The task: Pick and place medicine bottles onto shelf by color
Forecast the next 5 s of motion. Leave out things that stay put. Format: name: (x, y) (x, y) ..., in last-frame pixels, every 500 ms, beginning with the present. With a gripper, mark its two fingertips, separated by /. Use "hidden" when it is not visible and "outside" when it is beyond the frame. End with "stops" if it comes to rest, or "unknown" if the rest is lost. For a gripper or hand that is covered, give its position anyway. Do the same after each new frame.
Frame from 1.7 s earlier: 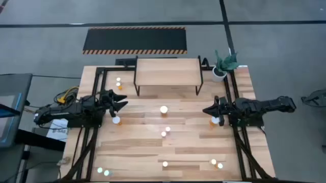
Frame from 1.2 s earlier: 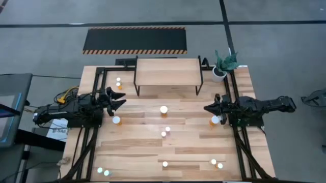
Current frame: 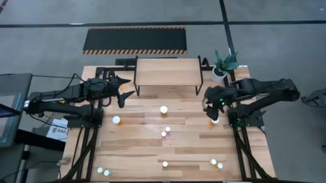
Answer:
large orange medicine bottle with white cap: (214, 121) (214, 121) (214, 121) (214, 121) (214, 121) (214, 121) (214, 120) (209, 111) (193, 89) (187, 79) (188, 78)
robot's right gripper: (203, 112)/(206, 105) (212, 121)/(218, 115) (213, 121)/(220, 117) (213, 122)/(220, 117) (211, 122)/(219, 116) (211, 122)/(220, 117) (213, 123)/(219, 119) (208, 116)/(213, 113) (193, 89)/(195, 82) (191, 81)/(191, 74) (193, 81)/(193, 74)

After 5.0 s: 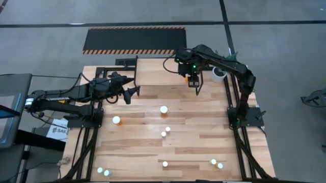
robot's left gripper: (135, 79)/(140, 87) (136, 81)/(141, 89) (137, 82)/(141, 90) (137, 82)/(141, 90) (137, 83)/(141, 91) (137, 83)/(141, 91) stops
robot's right gripper: (193, 81)/(193, 74) (194, 79)/(195, 71) (194, 79)/(195, 71) (194, 78)/(195, 70) (192, 78)/(192, 69) (191, 77)/(190, 69) (193, 78)/(193, 70) (192, 79)/(193, 71) (191, 81)/(193, 70) (196, 79)/(199, 67) (187, 90)/(187, 89)

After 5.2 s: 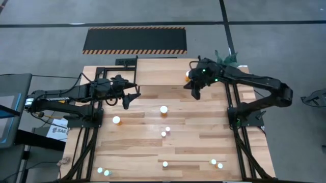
large orange medicine bottle with white cap: (189, 77) (189, 77) (191, 73) (192, 68) (193, 66) (192, 63) stops
robot's left gripper: (138, 85)/(141, 94) (138, 85)/(141, 94) (137, 85)/(141, 94) (137, 85)/(141, 94) (137, 85)/(141, 94) (137, 85)/(141, 93) (137, 85)/(141, 93) (149, 99)/(150, 109) (164, 104)/(163, 113) (165, 106)/(164, 116) (164, 105)/(163, 116)
robot's right gripper: (183, 88)/(183, 88) (184, 83)/(184, 83) (186, 76)/(186, 76) (189, 69)/(189, 69) (189, 74)/(189, 74) (193, 65)/(193, 65) (191, 65)/(191, 65) (192, 82)/(192, 81) (199, 94)/(199, 94) (199, 98)/(199, 97) (198, 98)/(198, 98)

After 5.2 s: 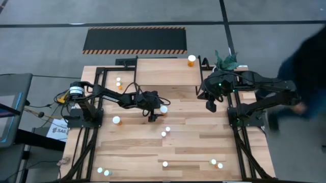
large orange medicine bottle with white cap: (164, 111) (164, 111) (164, 111) (164, 111) (164, 110) (167, 104) (172, 84) (166, 73) (163, 74) stops
robot's left gripper: (164, 104)/(164, 115) (166, 105)/(165, 114) (167, 105)/(166, 115) (166, 106)/(166, 114) (166, 106)/(166, 113) (170, 100)/(170, 107) (175, 73)/(176, 80) (166, 68)/(168, 74) (163, 69)/(166, 75) stops

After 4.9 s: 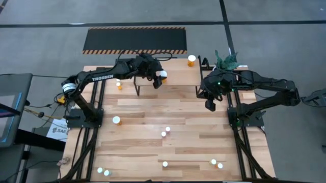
large orange medicine bottle with white cap: (164, 77) (163, 77) (163, 77) (163, 77) (163, 77) (166, 76) (171, 74) (179, 72) (189, 70) (192, 70) (192, 70)
robot's left gripper: (163, 70)/(166, 78) (154, 63)/(157, 73) (140, 68)/(143, 78) (138, 70)/(141, 80) (138, 70)/(141, 80) (138, 70)/(141, 80) (138, 69)/(141, 79) (137, 69)/(141, 78) stops
robot's right gripper: (197, 97)/(197, 97) (181, 92)/(181, 91) (161, 76)/(167, 70) (159, 74)/(169, 68) (157, 80)/(167, 73) (160, 78)/(167, 72) (166, 78)/(172, 73) (185, 70)/(191, 66) (188, 69)/(194, 66) stops

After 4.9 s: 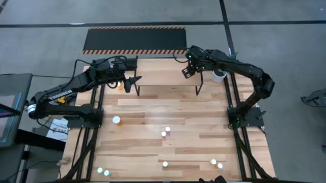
robot's left gripper: (137, 67)/(141, 76) (137, 67)/(141, 77) (138, 67)/(141, 77) (138, 68)/(141, 77) (138, 68)/(141, 77) (132, 81)/(134, 91) (118, 112)/(117, 122) (117, 115)/(115, 125) stops
robot's right gripper: (189, 70)/(195, 67) (189, 70)/(195, 67) (189, 70)/(195, 67) (188, 71)/(196, 67) (188, 70)/(196, 65) (191, 70)/(200, 63) (195, 95)/(201, 85) (202, 99)/(208, 89) stops

